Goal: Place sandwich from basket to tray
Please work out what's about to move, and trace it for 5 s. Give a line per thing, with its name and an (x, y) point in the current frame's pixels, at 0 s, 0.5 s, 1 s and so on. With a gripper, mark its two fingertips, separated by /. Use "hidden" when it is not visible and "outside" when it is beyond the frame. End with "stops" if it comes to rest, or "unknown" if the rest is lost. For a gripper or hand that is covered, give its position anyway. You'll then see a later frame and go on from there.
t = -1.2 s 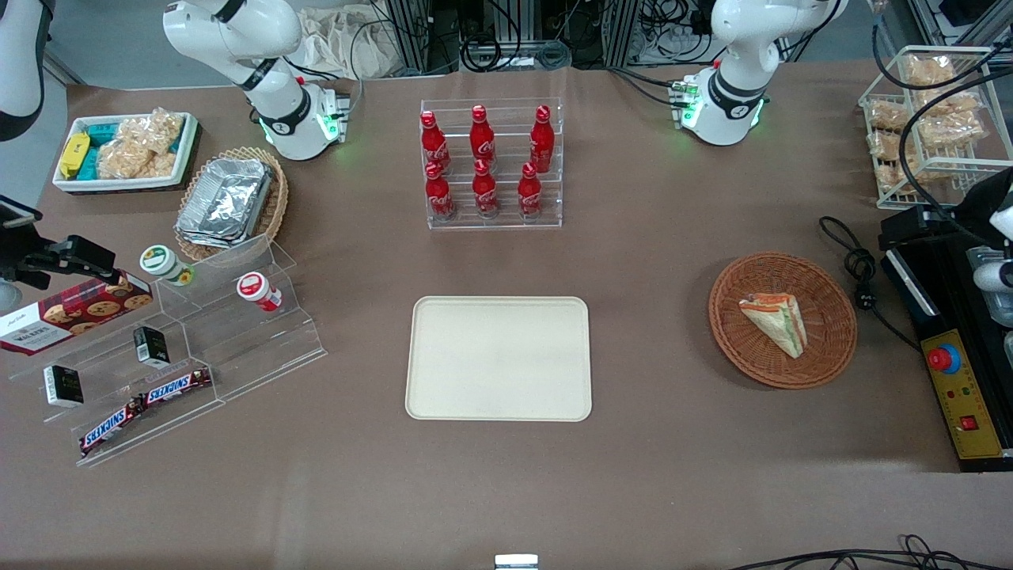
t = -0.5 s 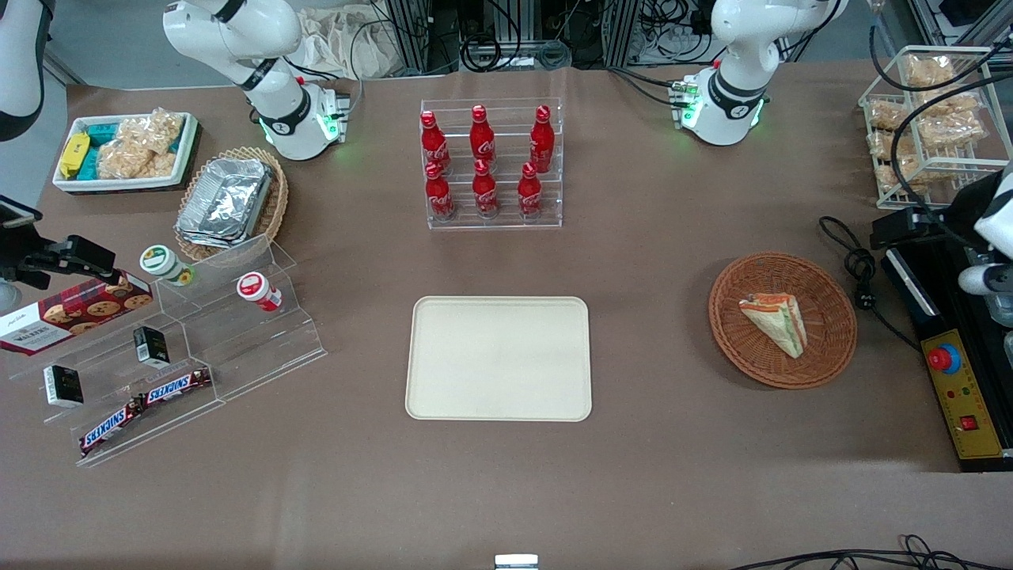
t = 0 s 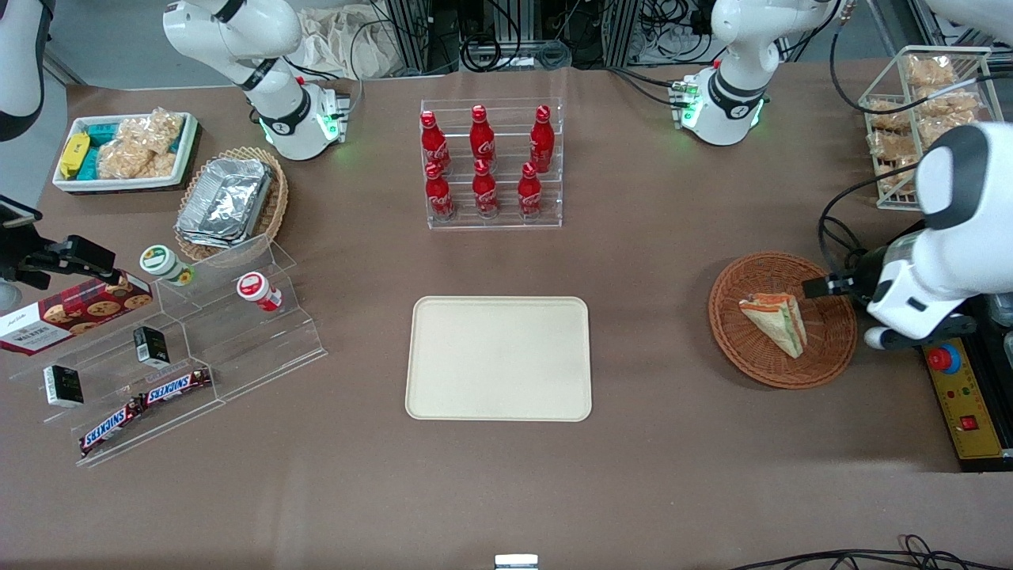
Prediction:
wrapped triangular sandwich: (776, 321) (776, 321) (776, 321) (774, 320) (778, 309) (787, 290) (734, 297) (609, 332) (580, 349) (567, 353) (567, 353)
gripper: (806, 293)/(857, 282) (797, 315)/(836, 297) (786, 333)/(815, 308) (774, 335)/(799, 312) (776, 319)/(786, 310) (812, 282)/(819, 277) (724, 298)/(733, 295) (595, 322)/(603, 322) (570, 346)/(578, 346) (554, 353)/(574, 352) (589, 323)/(638, 322)

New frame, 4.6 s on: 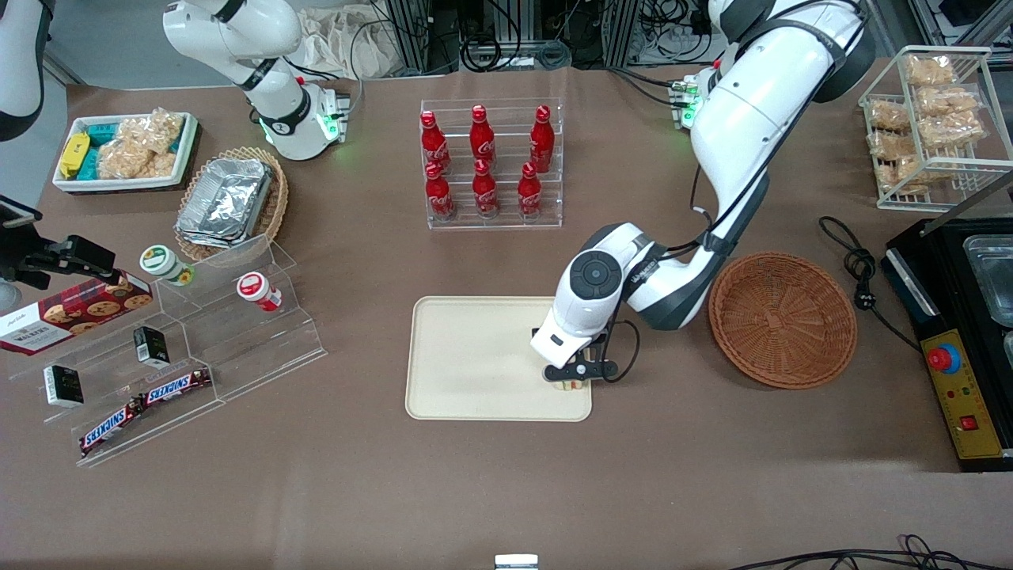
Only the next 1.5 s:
gripper: (552, 354)/(577, 352) (609, 314)/(662, 315) (714, 280)/(778, 277) (779, 265)/(847, 259)

